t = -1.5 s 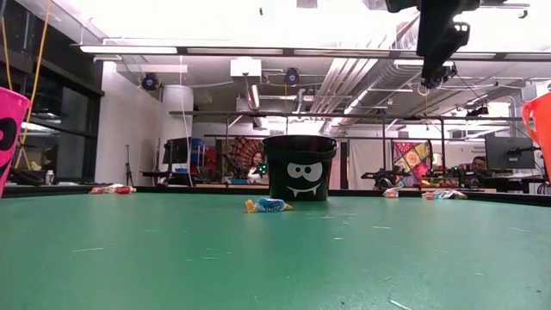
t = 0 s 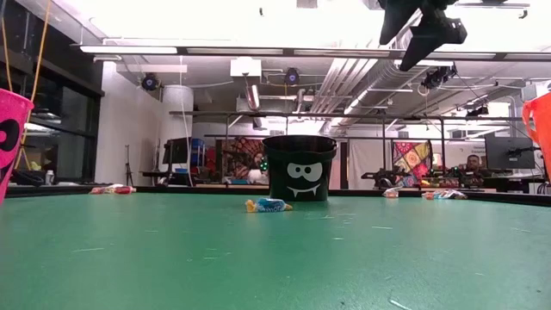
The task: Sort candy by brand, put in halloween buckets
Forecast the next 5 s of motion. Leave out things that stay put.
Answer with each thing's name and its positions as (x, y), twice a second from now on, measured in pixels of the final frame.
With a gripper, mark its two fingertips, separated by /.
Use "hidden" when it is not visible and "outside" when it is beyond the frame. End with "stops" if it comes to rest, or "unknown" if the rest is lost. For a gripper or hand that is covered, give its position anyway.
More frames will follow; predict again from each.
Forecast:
robot's right gripper: (383, 47)/(403, 71) (398, 38)/(410, 65) (405, 34)/(411, 62) (397, 36)/(406, 62) (392, 33)/(404, 61) (391, 33)/(402, 60) (391, 35)/(400, 60) stops

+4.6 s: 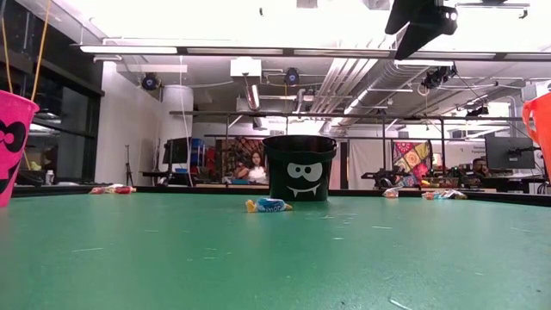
brown wrapped candy: hidden hidden hidden (279, 19) (293, 48) (304, 117) hidden hidden hidden hidden hidden
orange and white wrapped candy: (392, 193) (392, 193) (392, 193) (392, 193) (392, 193) (392, 193) (392, 193) (392, 193) (392, 193) (396, 185) (402, 172)
robot's left gripper: outside outside outside (292, 9)/(292, 9) (298, 30)/(298, 30) (317, 113)/(317, 113) (304, 137)/(311, 127) (291, 47)/(297, 28) (246, 10)/outside (234, 10)/outside (229, 3)/outside
robot's right gripper: (389, 36)/(399, 60) (387, 31)/(395, 57) (391, 4)/(397, 31) (369, 33)/(383, 48) (359, 52)/(384, 66) (358, 58)/(384, 72) (360, 64)/(385, 76) (378, 131)/(400, 139) (380, 173)/(403, 179) (375, 191)/(399, 191) (400, 197)/(402, 196)

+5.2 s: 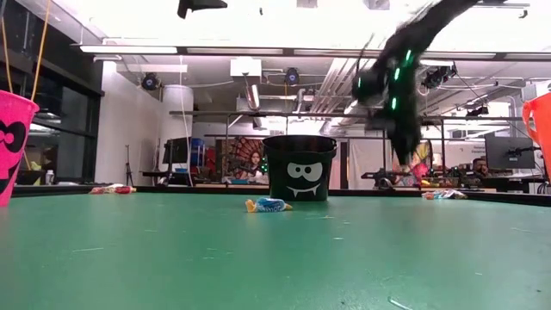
orange and white wrapped candy: (405, 167) (482, 76) hidden hidden hidden hidden hidden hidden hidden hidden hidden
robot's right gripper: (405, 167)/(406, 167) outside outside outside outside outside outside outside outside outside outside

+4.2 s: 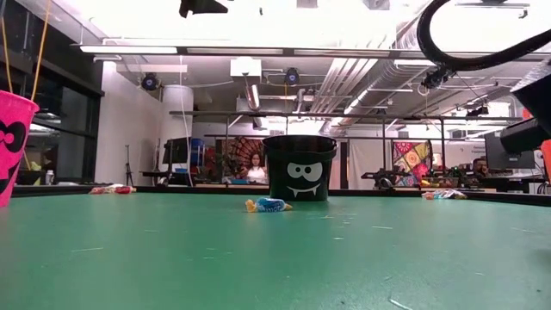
green wrapped candy: hidden hidden hidden (426, 120) (331, 125) (303, 123) hidden hidden hidden hidden hidden
red wrapped candy: (125, 189) (125, 189) (125, 189) (125, 189) (125, 189) (125, 189) (125, 189) (125, 189) (125, 189) (136, 178) (169, 153)
robot's left gripper: (228, 10)/outside (228, 10)/outside (227, 11)/outside (229, 8)/outside (229, 8)/outside (229, 14)/outside (224, 21)/(234, 6) (137, 143)/(152, 145) (126, 178)/(135, 184) (125, 192)/(128, 194) (174, 151)/(174, 151)
robot's right gripper: outside outside outside (419, 97)/(419, 97) (288, 107)/(288, 107) (295, 117)/(295, 117) (290, 120)/(297, 124) (288, 109)/(298, 116) (287, 108)/(299, 117) (283, 104)/(294, 114) (284, 99)/(295, 109)

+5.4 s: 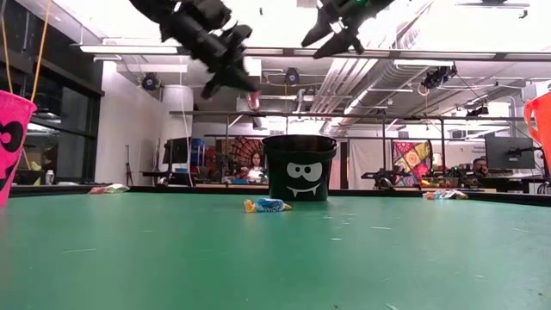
red wrapped candy: (254, 98) (303, 125) hidden hidden hidden hidden hidden hidden hidden hidden hidden
small red-orange wrapped candy: (429, 195) (429, 195) (429, 195) (429, 195) (429, 195) (429, 195) (432, 196) (418, 194) stops
robot's left gripper: (257, 91)/(257, 91) (305, 116)/(306, 116) (297, 123)/(309, 108) (251, 65)/(262, 50) (222, 74)/(234, 60) stops
robot's right gripper: (302, 48)/(313, 59) (323, 58)/(337, 66) (382, 110)/(402, 111) (399, 153)/(419, 151) (414, 182)/(437, 183) (424, 198)/(448, 196) (435, 197)/(436, 197) (415, 184)/(415, 184) (415, 181)/(417, 181) (410, 201)/(431, 200) (412, 203)/(415, 203)

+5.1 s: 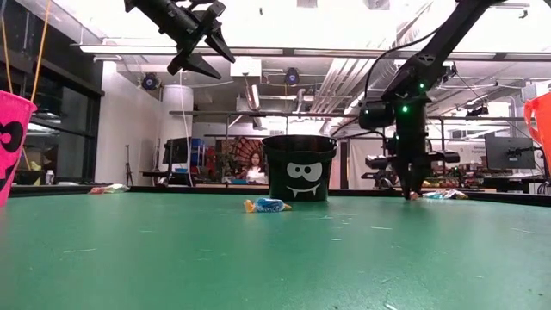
small red-orange wrapped candy: (413, 195) (369, 139) (315, 102) hidden hidden hidden hidden hidden hidden hidden hidden
teal and white wrapped candy: (435, 195) (435, 195) (435, 195) (435, 195) (435, 195) (435, 195) (435, 195) (420, 196) (397, 134) hidden hidden
robot's right gripper: (410, 200)/(412, 200) (363, 137)/(363, 137) (300, 106)/(303, 110) (299, 103)/(312, 118) (369, 127)/(387, 127) (419, 171)/(441, 169) (424, 196)/(445, 192) (424, 204)/(425, 203) (388, 140)/(388, 140) outside outside

